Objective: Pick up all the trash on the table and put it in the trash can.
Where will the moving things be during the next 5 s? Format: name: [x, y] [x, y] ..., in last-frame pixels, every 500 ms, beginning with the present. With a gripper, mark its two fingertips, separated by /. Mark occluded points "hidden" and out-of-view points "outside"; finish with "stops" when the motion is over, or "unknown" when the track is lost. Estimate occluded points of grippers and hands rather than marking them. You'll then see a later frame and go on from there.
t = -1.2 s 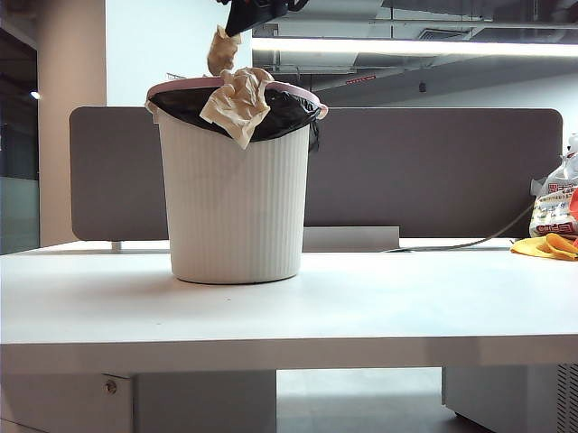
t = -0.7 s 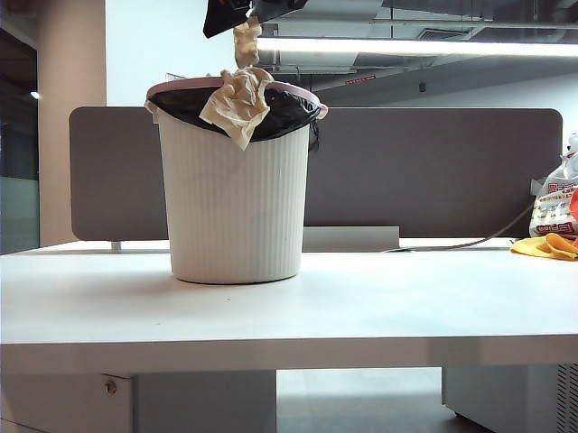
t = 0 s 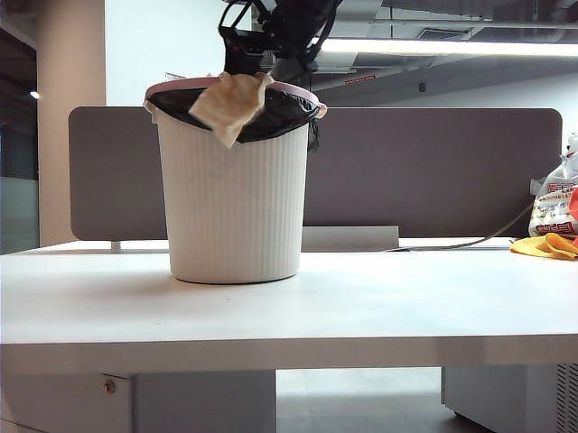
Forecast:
crumpled brown tissue ball: [257, 93] [249, 62] [242, 12] hidden hidden hidden hidden hidden hidden [200, 64] [201, 65]
robot's left gripper: outside outside outside outside outside outside outside outside [206, 28]/[250, 22] outside outside
robot's right gripper: [222, 88]/[264, 87] [219, 69]/[262, 69] outside outside outside outside outside outside outside outside outside

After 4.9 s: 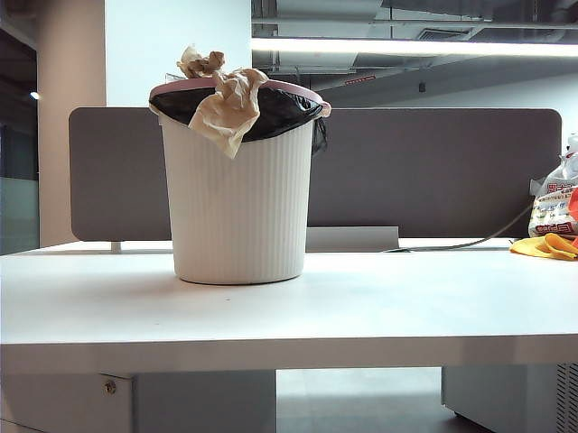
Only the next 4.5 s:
robot's left gripper: outside outside outside outside outside outside outside/[3, 182] outside outside outside
robot's right gripper: outside outside outside outside outside [536, 77]/[539, 80] [561, 196]/[564, 198] [576, 243]/outside outside outside

